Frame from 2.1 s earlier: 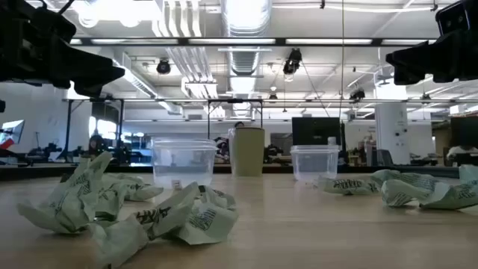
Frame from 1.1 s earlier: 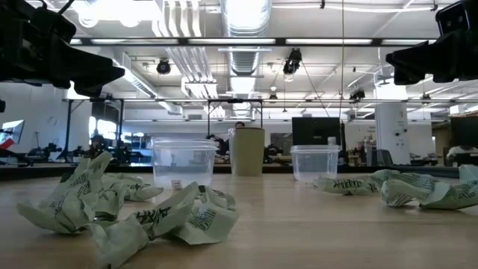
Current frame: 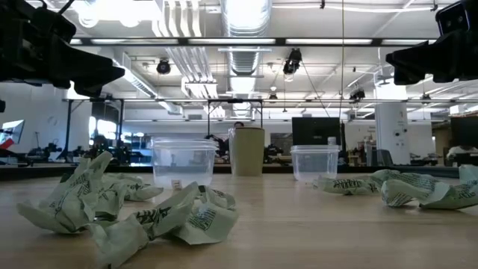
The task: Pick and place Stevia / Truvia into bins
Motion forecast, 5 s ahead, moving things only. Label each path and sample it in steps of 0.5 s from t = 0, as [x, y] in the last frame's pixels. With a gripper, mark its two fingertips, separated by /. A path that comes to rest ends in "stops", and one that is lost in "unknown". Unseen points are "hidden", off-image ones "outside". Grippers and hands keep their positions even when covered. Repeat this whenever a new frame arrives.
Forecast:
robot's left gripper: [123, 82]/[112, 76] [123, 83]/[112, 76] [123, 83]/[112, 76] [123, 82]/[112, 76] [124, 77]/[115, 67] [123, 112]/[113, 103] [120, 136]/[111, 127] [120, 155]/[113, 147] [126, 159]/[120, 153] [119, 154]/[109, 143] [112, 172]/[107, 169]
robot's right gripper: [392, 57]/[387, 59] [391, 57]/[387, 58] [391, 51]/[387, 55] [391, 53]/[387, 57] [390, 59]/[386, 64] [387, 77]/[383, 81] stops

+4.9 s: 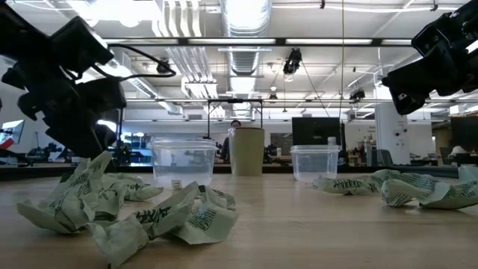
crumpled green sweetener packet: [123, 179] [123, 179] [131, 179] [149, 158] [166, 138] [184, 118] [183, 179] stops
robot's left gripper: [111, 171]/[106, 167] [121, 184]/[118, 183] [124, 189]/[123, 189] [129, 168]/[129, 168] [159, 109]/[159, 109] [174, 128]/[174, 128] [178, 124]/[172, 121] [180, 100]/[174, 97] [174, 103]/[167, 100] [173, 102]/[166, 99] [171, 105]/[164, 102]
robot's right gripper: [387, 79]/[383, 82] [387, 79]/[383, 82] [388, 80]/[384, 83] [388, 80]/[384, 83] [388, 80]/[383, 83] [388, 80]/[384, 83] [388, 84]/[384, 88] [409, 120]/[405, 123] [421, 131]/[416, 133] [440, 150]/[442, 151] [416, 147]/[417, 148]

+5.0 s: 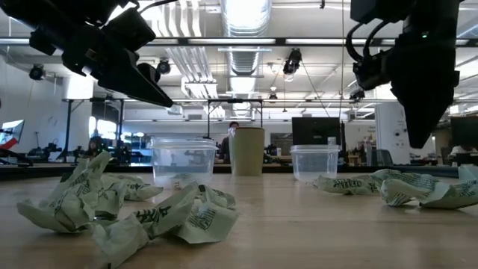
crumpled green sweetener packet: [422, 180] [422, 180] [423, 179] [416, 172] [375, 130] [338, 100] [321, 126] [320, 176] stops
robot's left gripper: [171, 105]/[164, 102] [171, 105]/[163, 102] [171, 105]/[164, 102] [171, 105]/[164, 102] [171, 105]/[164, 102] [171, 104]/[164, 101] [171, 104]/[164, 101] [171, 104]/[164, 101] [144, 122]/[131, 115] [127, 150]/[114, 146] [121, 175]/[111, 174]
robot's right gripper: [416, 147]/[417, 148] [430, 179]/[435, 175] [432, 188]/[435, 182] [428, 183]/[429, 182] [411, 160]/[411, 160] [329, 97]/[329, 97] [324, 118]/[324, 118] [318, 120]/[321, 119] [324, 112]/[326, 112] [328, 103]/[330, 102] [331, 101]/[333, 100]

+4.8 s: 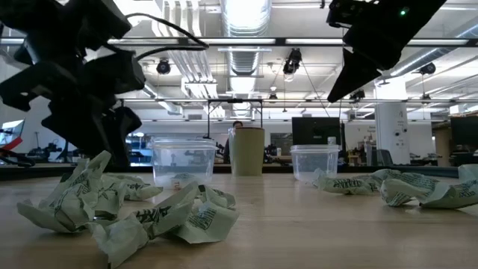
crumpled green sweetener packet: [122, 183] [123, 183] [125, 182] [148, 152] [170, 123] [180, 129] [183, 158] [184, 176] stops
robot's left gripper: [124, 169]/[111, 167] [117, 182]/[108, 182] [118, 184]/[111, 184] [105, 167]/[105, 167] [153, 103]/[153, 103] [179, 122]/[179, 122] [182, 120]/[178, 121] [181, 110]/[175, 110] stops
robot's right gripper: [331, 100]/[332, 99] [333, 104]/[335, 103] [336, 108]/[337, 107] [342, 117]/[344, 116] [342, 117]/[344, 115] [341, 116]/[342, 115] [347, 121]/[348, 121] [367, 151]/[362, 152] [367, 163]/[361, 163] [364, 168]/[360, 169] [363, 194]/[359, 192]

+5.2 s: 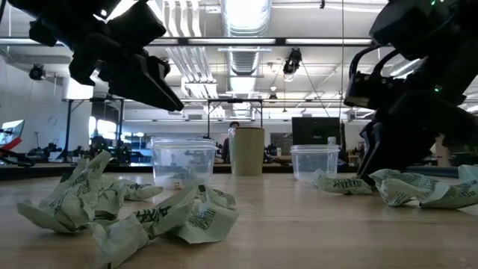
crumpled green sweetener packet: [366, 184] [348, 156] [325, 124] [315, 126] [315, 141] [315, 163] [315, 173] stops
crumpled green sweetener packet: [112, 186] [112, 186] [112, 186] [112, 186] [112, 186] [112, 186] [112, 186] [112, 186] [112, 186] [115, 172] [120, 149]
robot's left gripper: [181, 109]/[176, 109] [181, 109]/[175, 110] [181, 109]/[175, 110] [181, 109]/[175, 110] [181, 109]/[175, 110] [181, 110]/[175, 110] [138, 127]/[130, 125] [120, 154]/[108, 151] [117, 181]/[105, 179] [109, 188]/[103, 188] [85, 179]/[85, 179]
robot's right gripper: [362, 190]/[359, 189] [354, 172]/[354, 172] [319, 118]/[319, 118] [313, 130]/[313, 130] [311, 135]/[312, 135] [310, 135]/[313, 133] [318, 99]/[319, 99] [325, 93]/[325, 94] stops

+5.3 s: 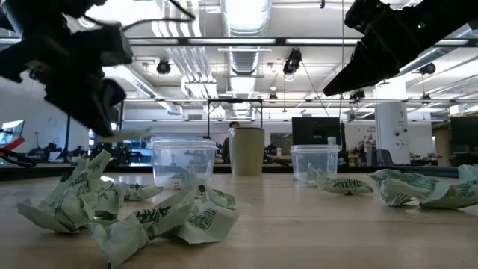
crumpled green sweetener packet: [122, 135] [161, 121] [184, 119] [183, 146] [182, 171] stops
crumpled green sweetener packet: [329, 183] [329, 183] [329, 183] [329, 183] [329, 183] [329, 183] [329, 183] [329, 182] [328, 173] [317, 145] [304, 113]
robot's left gripper: [111, 135]/[111, 135] [166, 91]/[166, 91] [174, 125]/[174, 125] [175, 125]/[172, 127] [177, 116]/[173, 118] [176, 111]/[171, 113] [174, 111]/[169, 113] [173, 111]/[168, 113] [173, 112]/[168, 113] [171, 110]/[167, 111] [170, 106]/[166, 107]
robot's right gripper: [325, 93]/[325, 94] [325, 93]/[325, 94] [325, 93]/[325, 94] [325, 93]/[325, 94] [338, 110]/[336, 112] [341, 157]/[337, 156] [342, 180]/[337, 175] [340, 191]/[338, 186] [344, 192]/[343, 192] [319, 141]/[319, 141] [312, 121]/[312, 121]

